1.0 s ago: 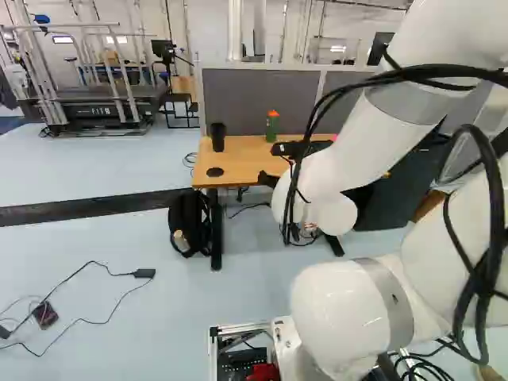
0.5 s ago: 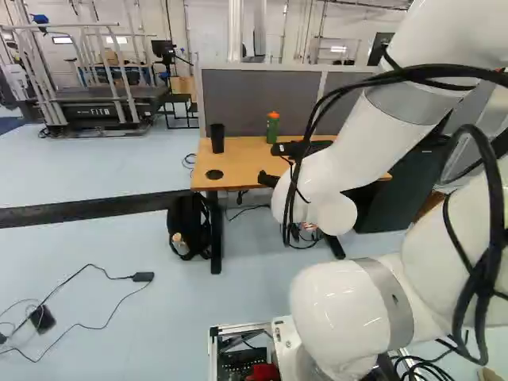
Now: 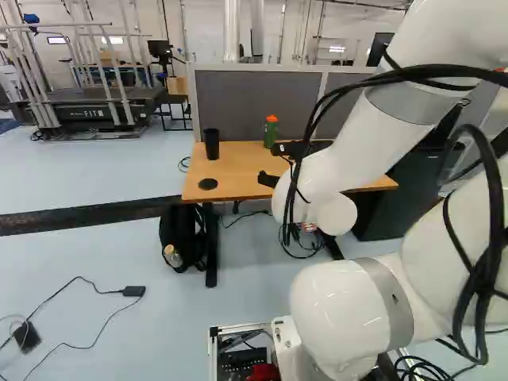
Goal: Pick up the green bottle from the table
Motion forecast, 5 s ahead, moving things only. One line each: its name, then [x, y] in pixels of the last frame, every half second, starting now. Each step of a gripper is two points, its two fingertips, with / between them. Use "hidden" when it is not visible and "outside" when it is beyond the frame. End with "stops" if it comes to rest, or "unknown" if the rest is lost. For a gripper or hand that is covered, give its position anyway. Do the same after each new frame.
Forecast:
green bottle with orange cap: [271, 132] [269, 137] [268, 142] [267, 147] [267, 153] [266, 158] stops
robot's right gripper: [260, 170]/[294, 169] [260, 170]/[294, 169] [260, 170]/[294, 169] [260, 170]/[294, 169] [260, 170]/[294, 169] [258, 166]/[292, 165] [254, 164]/[286, 162] [248, 172]/[278, 167] [248, 167]/[276, 163] [250, 165]/[273, 161] [255, 163]/[267, 162]

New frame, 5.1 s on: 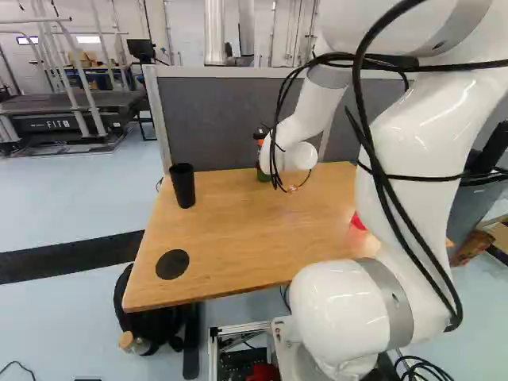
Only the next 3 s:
green bottle with orange cap: [266, 160] [267, 155] [269, 151] [271, 150] [272, 151] [274, 157] [278, 166]
robot's right gripper: [255, 162]/[267, 160] [256, 156]/[268, 155] [258, 152]/[271, 150] [259, 150]/[273, 148] [259, 151]/[273, 149] [261, 155]/[275, 154] [265, 163]/[279, 162]

